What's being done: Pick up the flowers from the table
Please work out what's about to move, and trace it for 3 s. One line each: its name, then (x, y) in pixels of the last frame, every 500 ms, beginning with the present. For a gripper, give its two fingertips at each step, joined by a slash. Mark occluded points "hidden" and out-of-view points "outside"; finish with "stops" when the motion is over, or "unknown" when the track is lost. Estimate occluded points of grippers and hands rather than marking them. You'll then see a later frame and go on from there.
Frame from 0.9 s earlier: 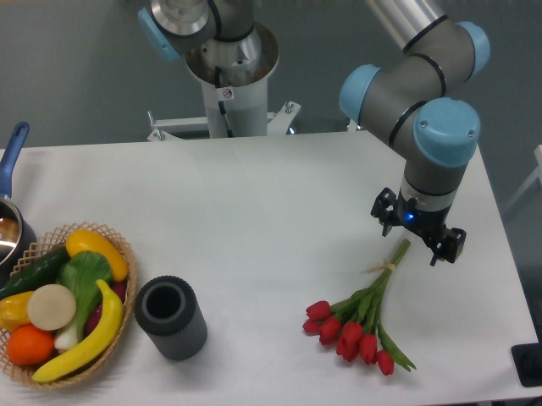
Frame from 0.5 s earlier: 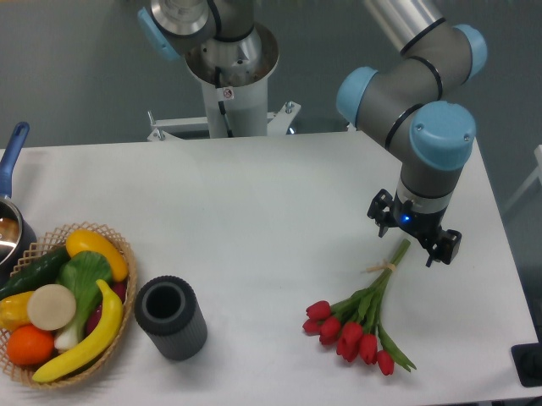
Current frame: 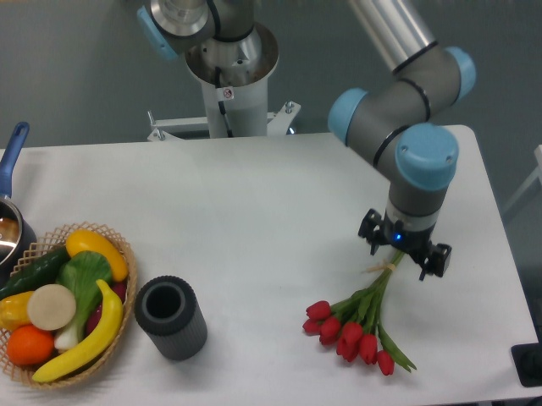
bunch of red tulips: (361, 316) (361, 316) (360, 315) (360, 314) (370, 311) (391, 304) (413, 298)
gripper: (423, 271)/(377, 249) (402, 300)/(359, 278) (391, 310)/(350, 288) (376, 309)/(358, 298) (372, 301)/(370, 300) (408, 291)/(404, 290) (423, 285)/(419, 283)

